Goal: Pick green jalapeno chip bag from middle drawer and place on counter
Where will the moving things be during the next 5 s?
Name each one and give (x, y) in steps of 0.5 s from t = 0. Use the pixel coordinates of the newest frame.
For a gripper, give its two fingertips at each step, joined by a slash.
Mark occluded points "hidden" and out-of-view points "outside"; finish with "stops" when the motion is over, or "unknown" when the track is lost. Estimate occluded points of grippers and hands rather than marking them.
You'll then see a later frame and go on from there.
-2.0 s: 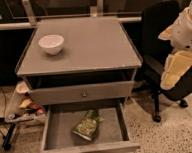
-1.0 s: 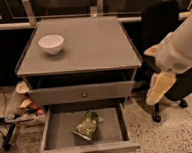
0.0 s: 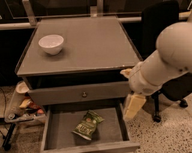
robot gripper: (121, 72)/(126, 120) (106, 84)/(111, 127) (97, 91)/(103, 131) (92, 96)/(98, 133) (87, 100)/(94, 136) (86, 102)/(93, 136) (84, 106)/(92, 138) (83, 107)/(92, 138) (83, 109)/(91, 138) (82, 110)/(91, 138) (82, 112)/(89, 137)

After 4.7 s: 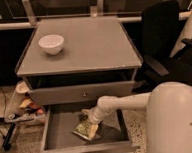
green jalapeno chip bag: (88, 125) (88, 124) (88, 123) (87, 121) (87, 119) (90, 120) (99, 124) (105, 128) (105, 127) (107, 123) (109, 119)
robot gripper: (82, 110)/(90, 137) (81, 112)/(88, 137) (80, 114)/(86, 137) (81, 117)/(84, 134) (81, 119)/(83, 131) (82, 120)/(83, 129) (87, 123)/(88, 131) (92, 125)/(92, 133) (92, 125)/(93, 133) (94, 121)/(95, 129) (95, 118)/(97, 126)

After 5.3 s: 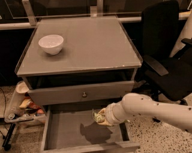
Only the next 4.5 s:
green jalapeno chip bag: (110, 117) (113, 108) (116, 100) (119, 88) (124, 68) (124, 52) (114, 44) (104, 45) (100, 48) (100, 50)
robot gripper: (97, 115)/(98, 123) (99, 107)/(101, 116) (102, 99)/(104, 109) (105, 87)/(107, 97) (108, 67)/(110, 78) (107, 50)/(110, 61) (99, 40)/(102, 51) (91, 41)/(93, 51) (87, 45)/(89, 54) (87, 45)/(89, 56)

